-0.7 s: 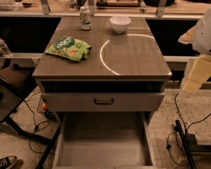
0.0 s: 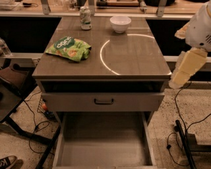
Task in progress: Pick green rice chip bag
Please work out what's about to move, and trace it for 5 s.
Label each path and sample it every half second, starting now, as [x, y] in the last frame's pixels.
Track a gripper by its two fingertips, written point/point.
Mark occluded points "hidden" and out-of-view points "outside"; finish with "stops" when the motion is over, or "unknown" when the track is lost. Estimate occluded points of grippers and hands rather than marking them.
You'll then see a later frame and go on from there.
robot gripper: [174, 86]/[176, 35] [159, 66]/[175, 23] [146, 49]/[173, 14] [143, 45]/[171, 10] [131, 38]/[157, 6] [114, 29]/[138, 3] [98, 28]/[118, 4] [82, 32]/[99, 10] [73, 37]/[87, 17] [67, 43]/[79, 23] [61, 51]/[72, 32]

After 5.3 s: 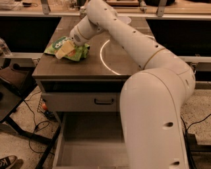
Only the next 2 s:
robot gripper: [58, 56]/[67, 38] [58, 54]/[63, 44] [58, 53]/[62, 47] stops

